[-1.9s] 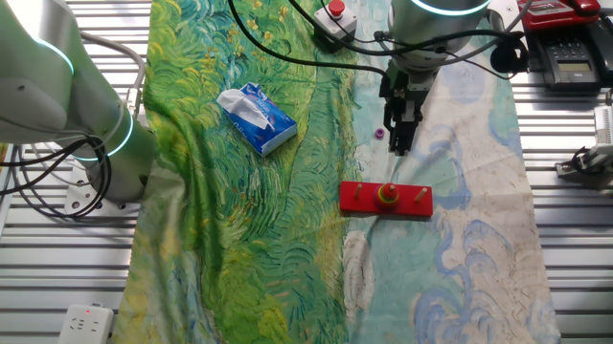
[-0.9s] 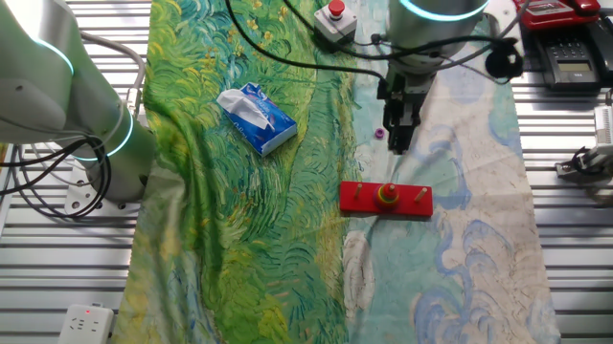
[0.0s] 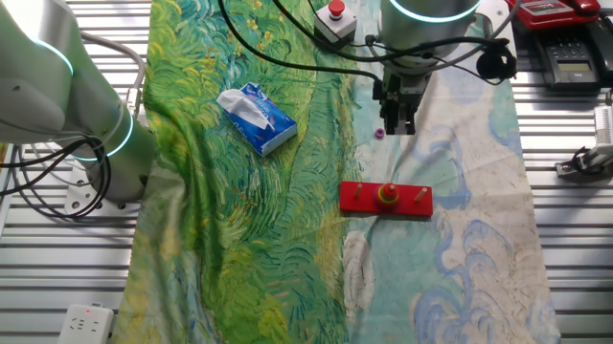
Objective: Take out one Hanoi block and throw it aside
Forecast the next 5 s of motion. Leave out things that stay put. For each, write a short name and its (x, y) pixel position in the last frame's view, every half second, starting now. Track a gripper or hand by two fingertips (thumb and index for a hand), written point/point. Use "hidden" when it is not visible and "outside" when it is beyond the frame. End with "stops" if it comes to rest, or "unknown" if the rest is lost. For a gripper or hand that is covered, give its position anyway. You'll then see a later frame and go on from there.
red Hanoi tower base with pegs and stacked rings: (386, 198) (386, 198) (386, 198) (386, 198) (389, 198) (395, 193) (407, 178) (423, 166) (431, 163) stops
human hand: outside outside (495, 183)/(488, 207) (435, 177)/(432, 215) (438, 182)/(430, 220) (445, 186)/(428, 209) (448, 188)/(429, 194) (449, 187)/(435, 189) (451, 184)/(438, 187) outside outside
gripper: (390, 125)/(390, 129) (392, 126)/(392, 126) (393, 121)/(393, 121) (395, 117)/(395, 117) stops

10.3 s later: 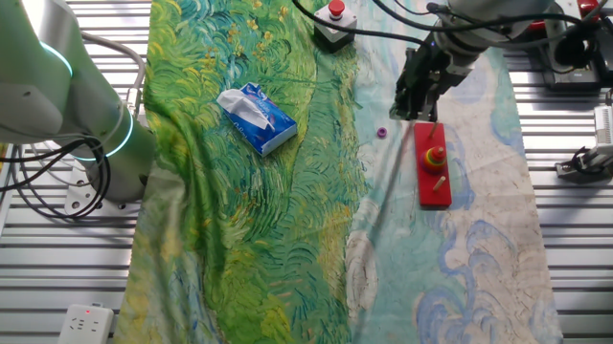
gripper: (394, 116)/(394, 116) (395, 116)/(395, 116) (397, 116)/(397, 116) (396, 116)/(396, 116) (396, 116)/(396, 116) (396, 116)/(396, 116) (396, 116)/(396, 116) (396, 116)/(396, 116) (397, 115)/(397, 115) (396, 114)/(396, 114) (408, 115)/(408, 115)

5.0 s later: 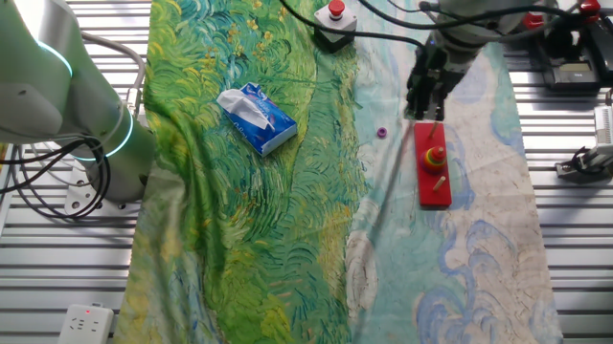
gripper: (414, 116)/(414, 116) (430, 126)/(430, 126) (421, 134)/(421, 134) (416, 137)/(416, 137) stops

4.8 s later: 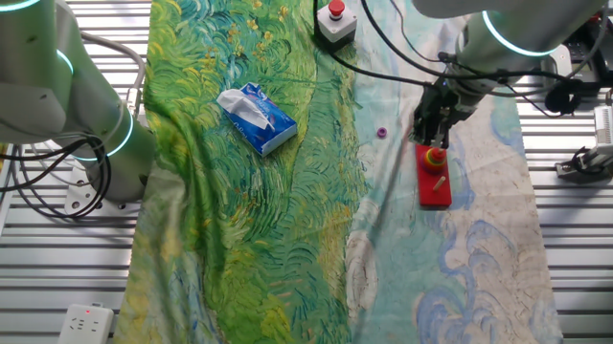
gripper: (413, 140)/(413, 140) (415, 140)/(415, 140) (433, 150)/(433, 150) (431, 150)/(431, 150) (439, 144)/(439, 144) (440, 145)/(440, 145) (444, 141)/(444, 154) (444, 144)/(444, 156) (443, 146)/(443, 155) (444, 143)/(444, 159) (444, 143)/(444, 161)

